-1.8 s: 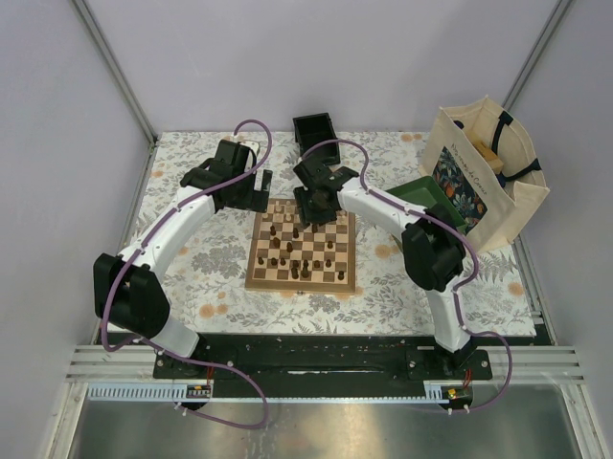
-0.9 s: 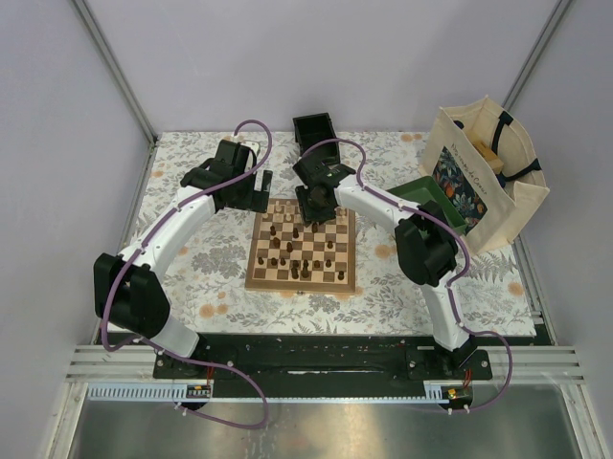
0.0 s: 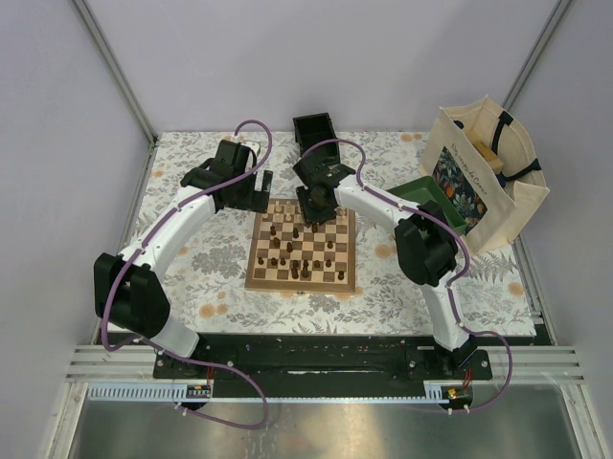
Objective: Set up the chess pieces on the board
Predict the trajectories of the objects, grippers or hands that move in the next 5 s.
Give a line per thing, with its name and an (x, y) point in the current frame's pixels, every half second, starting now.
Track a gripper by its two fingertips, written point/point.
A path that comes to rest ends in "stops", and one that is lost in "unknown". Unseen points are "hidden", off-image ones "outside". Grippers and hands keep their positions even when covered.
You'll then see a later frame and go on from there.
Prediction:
dark chess knight: (315, 228) (314, 228) (314, 228) (314, 228) (324, 239) (330, 268) (330, 274) stops
robot's left gripper: (231, 201)/(264, 206) (231, 201)/(264, 207) (231, 201)/(264, 207) (232, 201)/(264, 207) (232, 202)/(265, 207) (232, 202)/(265, 207) (232, 202)/(265, 207) (232, 202)/(265, 207) (232, 202)/(265, 207) (232, 202)/(264, 207) (205, 208)/(238, 206)
robot's right gripper: (309, 225)/(320, 223) (310, 223)/(316, 222) (309, 224)/(318, 222) (312, 224)/(316, 224) (324, 231)/(329, 230) (329, 267)/(334, 265) (329, 272)/(333, 270) (327, 271)/(332, 269) (323, 272)/(332, 269) (308, 246)/(321, 241) (290, 229)/(303, 225)

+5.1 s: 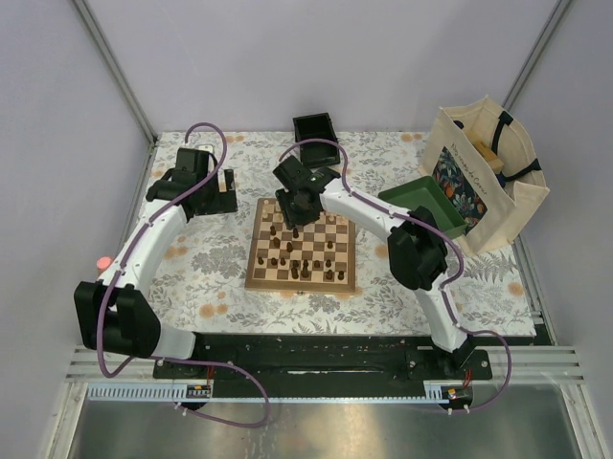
dark chess bishop: (296, 232) (296, 232) (303, 237) (318, 254) (319, 265) (319, 272) stops
robot's right gripper: (291, 228)/(303, 224) (294, 231)/(302, 228) (303, 232)/(305, 232) (323, 245)/(324, 245) (318, 265)/(320, 264) (319, 268)/(321, 268) (317, 270)/(321, 268) (308, 261)/(317, 257) (278, 240)/(291, 234) (284, 247)/(294, 242) (286, 245)/(291, 243)

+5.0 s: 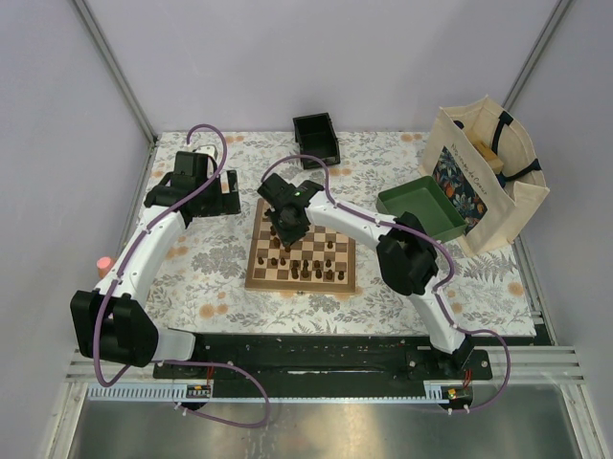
dark chess bishop: (287, 247) (290, 241) (288, 246) (282, 263) (282, 273) stops
robot's left gripper: (205, 209)/(238, 206) (204, 209)/(238, 206) (202, 209)/(236, 205) (191, 206)/(225, 199) (189, 206)/(223, 198) (188, 206)/(222, 198) stops
robot's right gripper: (287, 245)/(290, 243) (290, 239)/(293, 237) (289, 253)/(291, 251) (281, 262)/(283, 261) (280, 272)/(282, 271) (282, 273)/(284, 271) (281, 270)/(283, 268) (278, 272)/(286, 264) (275, 225)/(288, 218) (271, 237)/(284, 230) (270, 238)/(281, 233)

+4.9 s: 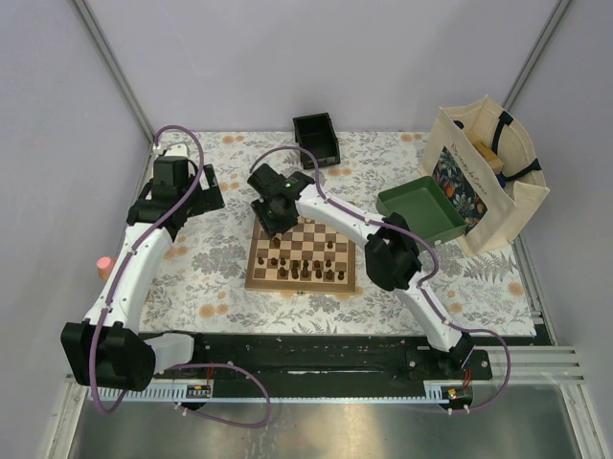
dark chess knight: (276, 242) (276, 242) (275, 240) (272, 232) (267, 260) (270, 267) (270, 270) stops
robot's left gripper: (184, 206)/(218, 197) (183, 206)/(217, 197) (183, 206)/(217, 197) (183, 206)/(217, 197) (173, 206)/(208, 194) (171, 206)/(206, 193) (171, 205)/(206, 193) (171, 205)/(205, 193) (184, 203)/(218, 193) (240, 220)/(268, 219) (257, 224)/(278, 224)
robot's right gripper: (270, 238)/(281, 233) (272, 242)/(280, 238) (275, 240)/(277, 239) (271, 231)/(273, 229) (266, 259)/(268, 257) (269, 266)/(271, 264) (268, 268)/(270, 266) (267, 273)/(272, 268) (276, 236)/(286, 229) (314, 223)/(325, 220) (314, 221)/(326, 219)

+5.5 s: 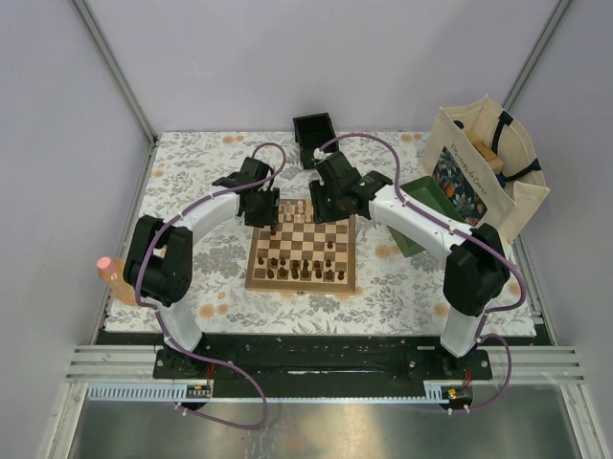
dark chess rook: (273, 230) (272, 230) (269, 228) (255, 232) (253, 259) (256, 267) (258, 270) stops
robot's left gripper: (265, 226)/(279, 226) (271, 227)/(275, 227) (268, 225)/(272, 225) (254, 227)/(258, 227) (252, 255)/(256, 256) (257, 262)/(261, 262) (259, 265)/(263, 265) (258, 268)/(263, 268) (257, 270)/(262, 270) (257, 267)/(264, 267) (251, 266)/(266, 266)

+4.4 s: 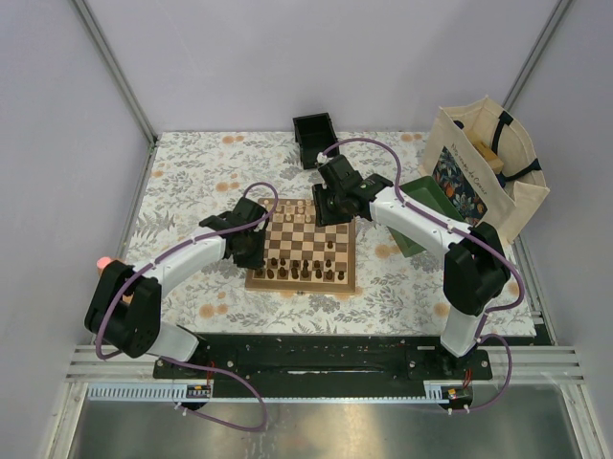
dark chess pawn: (329, 245) (329, 245) (329, 245) (329, 245) (329, 245) (330, 245) (334, 247) (339, 254) (338, 262) stops
robot's left gripper: (257, 267)/(263, 267) (252, 267)/(266, 267) (233, 253)/(263, 254) (228, 248)/(262, 250) stops
robot's right gripper: (318, 223)/(329, 222) (318, 223)/(329, 221) (321, 232)/(333, 230) (323, 238)/(334, 236) (325, 243)/(333, 241) (328, 241)/(332, 240) (333, 242)/(336, 241) (340, 252)/(343, 252) (337, 260)/(339, 259) stops

